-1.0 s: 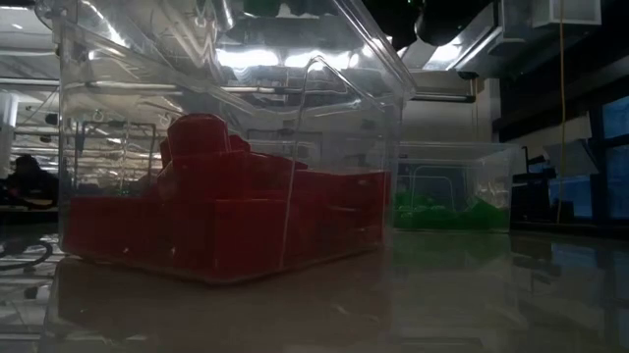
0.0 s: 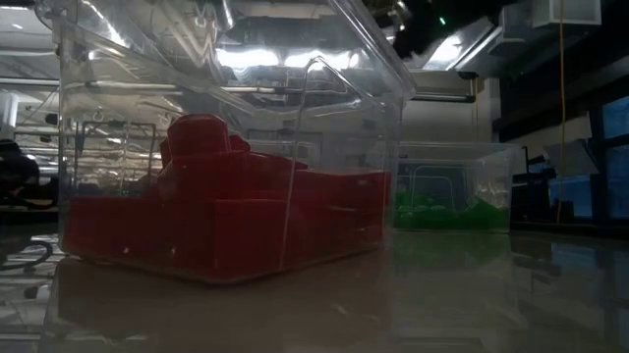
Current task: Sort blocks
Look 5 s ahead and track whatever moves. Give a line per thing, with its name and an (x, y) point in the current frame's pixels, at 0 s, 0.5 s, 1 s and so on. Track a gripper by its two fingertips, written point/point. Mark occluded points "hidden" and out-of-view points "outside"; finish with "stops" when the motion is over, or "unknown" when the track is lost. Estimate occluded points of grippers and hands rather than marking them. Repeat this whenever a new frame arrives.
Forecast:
green block: (375, 24) (421, 131) (435, 195) (445, 199) stops
robot's left gripper: outside (222, 9)/outside (222, 10)/outside (219, 20)/(220, 9) (213, 48)/(211, 38) (189, 71)/(189, 70) (174, 73)/(174, 73) (167, 79)/(167, 79) (166, 83)/(166, 83) stops
robot's right gripper: (365, 49)/(365, 49) (428, 140)/(426, 139) (433, 164)/(430, 162) (444, 143)/(437, 141) (438, 83)/(421, 85) (447, 69)/(445, 70) (468, 67)/(467, 67) (476, 84)/(475, 83) (480, 110)/(479, 109) (483, 106)/(482, 106) (482, 115)/(481, 114)

